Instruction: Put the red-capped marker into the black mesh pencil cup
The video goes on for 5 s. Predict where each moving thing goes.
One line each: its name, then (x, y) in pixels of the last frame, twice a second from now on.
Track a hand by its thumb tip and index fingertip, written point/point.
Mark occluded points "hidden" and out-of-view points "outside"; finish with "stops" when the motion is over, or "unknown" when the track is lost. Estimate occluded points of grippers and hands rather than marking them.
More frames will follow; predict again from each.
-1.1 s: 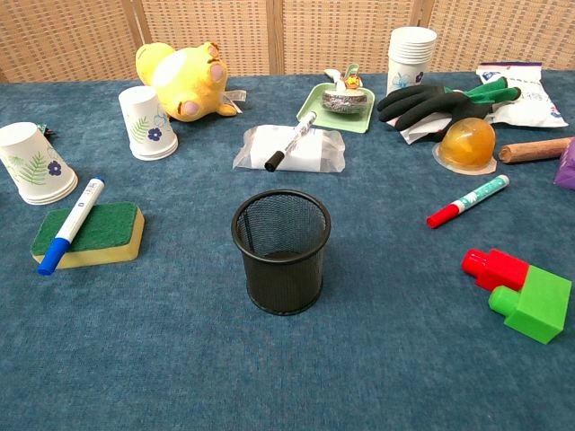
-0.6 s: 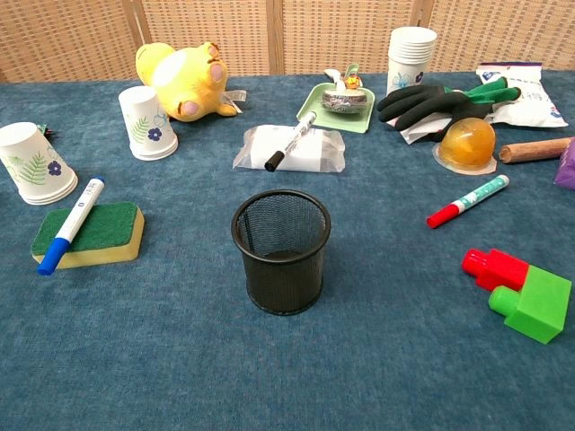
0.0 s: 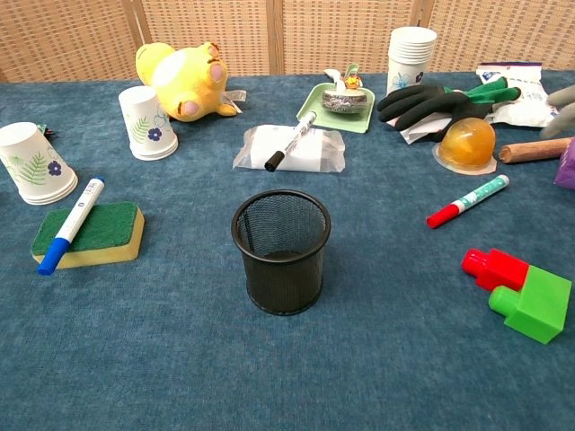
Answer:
red-capped marker: (468, 201) (468, 201) (468, 201) (468, 201) (467, 201) (464, 199) (466, 202) (467, 203) (464, 207) (476, 179) (503, 117)
five-fingered robot hand: (573, 214)/(543, 136) (527, 217)/(492, 152) (491, 217)/(469, 169) (470, 206)/(455, 176) (464, 204)/(448, 178) (457, 200)/(443, 187) (463, 206)/(447, 187) (470, 211)/(455, 190) (465, 215)/(462, 199) (473, 188)/(470, 170) (501, 124)/(504, 104)

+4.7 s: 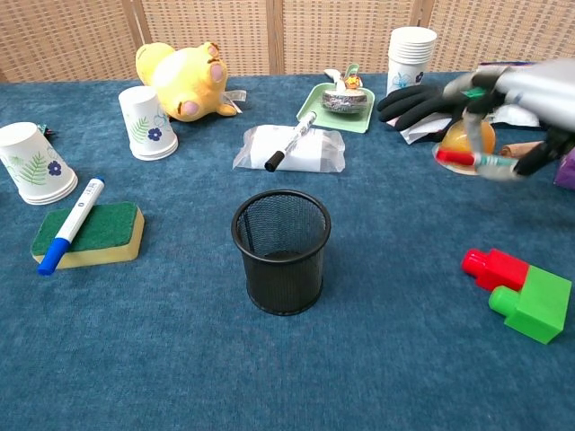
red-capped marker: (484, 161) (516, 88) (448, 122) (354, 120) (287, 101) (280, 107) (290, 170) (268, 244) (282, 228) (294, 232) (299, 239)
five-fingered robot hand: (479, 171)/(476, 152) (516, 93)/(523, 72) (453, 127)/(456, 106) (356, 125)/(356, 98) (285, 103)/(291, 85) (282, 108)/(284, 91) (296, 123)/(288, 107) (346, 96)/(331, 85) (487, 89)/(460, 37) outside outside

